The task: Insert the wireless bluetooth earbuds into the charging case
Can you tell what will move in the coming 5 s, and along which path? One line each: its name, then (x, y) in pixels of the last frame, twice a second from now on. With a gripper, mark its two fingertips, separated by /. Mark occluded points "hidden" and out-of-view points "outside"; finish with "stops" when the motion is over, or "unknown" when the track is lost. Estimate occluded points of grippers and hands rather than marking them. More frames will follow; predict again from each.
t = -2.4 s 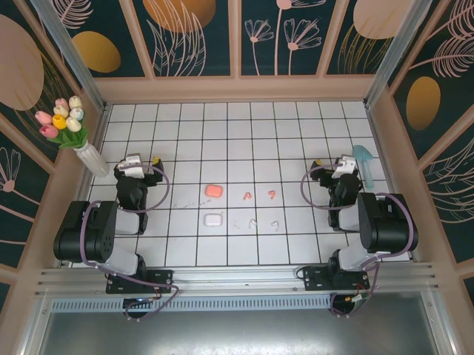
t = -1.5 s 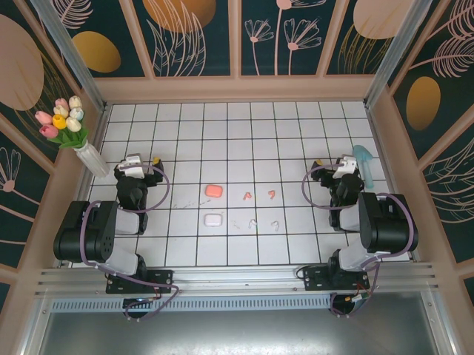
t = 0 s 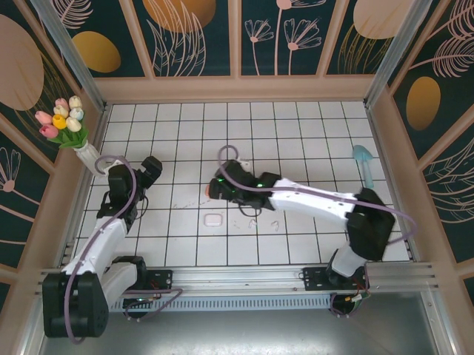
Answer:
robot's left gripper: (139, 178)/(154, 161) (137, 174)/(154, 156) (138, 176)/(155, 158) (138, 176)/(155, 158) (139, 176)/(155, 158) (140, 175)/(156, 158) (140, 175)/(156, 158) (140, 175)/(156, 157) (144, 167)/(159, 150) (154, 157)/(167, 144) (186, 157)/(194, 151)
robot's right gripper: (216, 188)/(240, 191) (201, 213)/(226, 213) (203, 216)/(227, 217) (204, 219)/(226, 219) (205, 219)/(226, 218) (205, 219)/(225, 219) (205, 220)/(224, 220) (207, 220)/(223, 220) (207, 218)/(223, 219) (220, 176)/(235, 180) (236, 141)/(248, 149)

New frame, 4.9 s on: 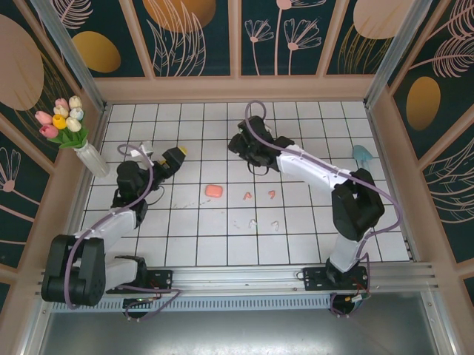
white charging case: hidden hidden (225, 138) (220, 138) (217, 140) (218, 142) (223, 145) (229, 147) (231, 149) (228, 147) (226, 146)
robot's left gripper: (175, 158)/(184, 149) (209, 160)/(217, 158) (213, 151)/(223, 150) (216, 147)/(225, 147) (217, 144)/(224, 144) (219, 144)/(222, 144) (220, 144)/(223, 144) (231, 150)/(233, 150) (235, 151)/(236, 152) (231, 150)/(233, 151) (226, 148)/(229, 150)
robot's right gripper: (235, 146)/(247, 153) (230, 132)/(240, 141) (221, 130)/(230, 141) (216, 133)/(224, 144) (213, 136)/(222, 147) (213, 136)/(221, 148) (214, 131)/(226, 149) (259, 140)/(273, 146) (247, 152)/(260, 154) (239, 136)/(249, 154) (227, 131)/(236, 151)

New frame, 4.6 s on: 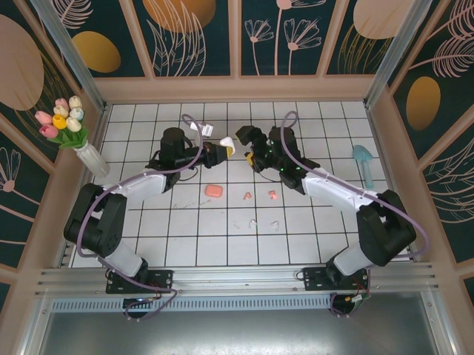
robot's right gripper: (237, 134)/(246, 153) (225, 130)/(233, 149) (220, 133)/(228, 150) (221, 134)/(227, 147) (222, 134)/(227, 147) (224, 136)/(229, 149) stops

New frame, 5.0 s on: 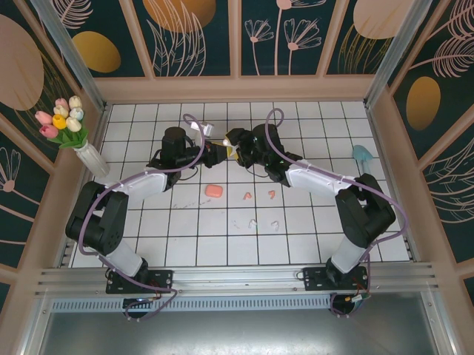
white charging case: (230, 147) (234, 149) (237, 149) (238, 149) (239, 149) (239, 149) (239, 149) (239, 147) (239, 145) stops
robot's left gripper: (228, 148)/(231, 149) (232, 149)/(235, 151) (235, 151)/(237, 152) (237, 149)/(239, 150) (237, 151)/(239, 152) (237, 151)/(239, 152) (237, 150)/(239, 152) (237, 150)/(239, 151) (237, 148)/(239, 149) (239, 145)/(241, 147) (241, 146)/(241, 148)
robot's right gripper: (227, 136)/(232, 149) (227, 131)/(234, 150) (265, 128)/(277, 140) (245, 154)/(259, 154) (243, 151)/(255, 151) (258, 153)/(268, 156) (243, 145)/(253, 147) (245, 144)/(254, 146) (249, 148)/(258, 152) (255, 149)/(260, 151) (257, 149)/(262, 150)

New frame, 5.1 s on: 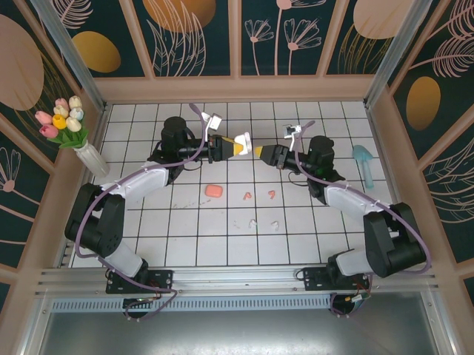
white charging case: (242, 144) (242, 144) (242, 144) (242, 144) (248, 140) (253, 134) (250, 157) (244, 158) stops
robot's left gripper: (241, 146)/(241, 147) (241, 146)/(241, 147) (241, 146)/(241, 147) (241, 145)/(241, 147) (239, 140)/(243, 145) (232, 116)/(241, 126) (233, 135)/(241, 142) (234, 147)/(240, 153) (239, 155)/(242, 159) (240, 158)/(242, 160) (240, 159)/(241, 161)
robot's right gripper: (255, 149)/(260, 150) (251, 147)/(254, 147) (247, 146)/(249, 146) (248, 146)/(248, 146) (250, 145)/(250, 145) (259, 137)/(259, 137) (257, 159)/(257, 158) (251, 160)/(252, 160) stops

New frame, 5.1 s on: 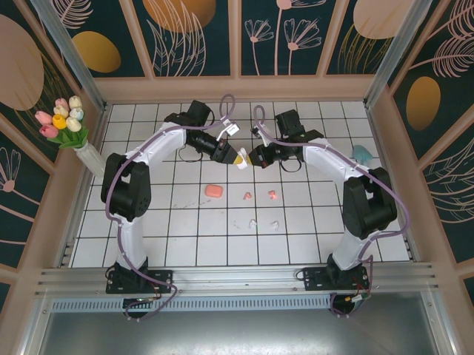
white charging case: (242, 159) (240, 156) (231, 146) (216, 144) (205, 142) (200, 144) stops
robot's left gripper: (240, 159)/(241, 160) (238, 163)/(239, 165) (229, 147)/(232, 150) (213, 146)/(217, 149) (205, 142)/(209, 146) (199, 145)/(203, 149) stops
robot's right gripper: (248, 160)/(248, 160) (255, 150)/(265, 146) (269, 166)/(282, 170) (271, 180)/(285, 186) (254, 209)/(269, 214) (249, 215)/(263, 223) (249, 218)/(261, 225) (250, 219)/(259, 225) (248, 219)/(255, 222) (248, 216)/(254, 219) (247, 198)/(253, 200)

